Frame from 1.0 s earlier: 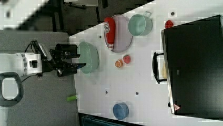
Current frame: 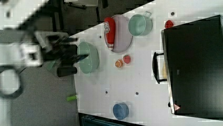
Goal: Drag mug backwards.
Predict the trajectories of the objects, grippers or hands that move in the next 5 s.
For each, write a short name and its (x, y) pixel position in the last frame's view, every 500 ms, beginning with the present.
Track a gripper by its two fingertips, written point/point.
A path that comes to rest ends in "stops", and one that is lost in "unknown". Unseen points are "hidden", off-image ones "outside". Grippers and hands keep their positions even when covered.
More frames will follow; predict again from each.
green mug: (140, 25) (140, 25) (140, 25) (140, 25) (141, 28) (141, 38) (142, 49) (142, 59) (143, 69) (144, 77) (143, 77)
black robot gripper: (78, 39)/(89, 55) (124, 32)/(131, 47) (143, 30)/(148, 48) (143, 31)/(148, 42) (142, 36)/(146, 41) (143, 46)/(146, 51) (143, 57)/(145, 61) (144, 68)/(145, 72) (144, 78)/(144, 82) (144, 86)/(143, 91) (140, 83)/(138, 94)

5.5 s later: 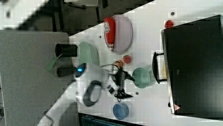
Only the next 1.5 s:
black robot gripper: (135, 80)/(133, 96) (109, 76)/(113, 93) (83, 71)/(93, 90) (69, 69)/(81, 88)

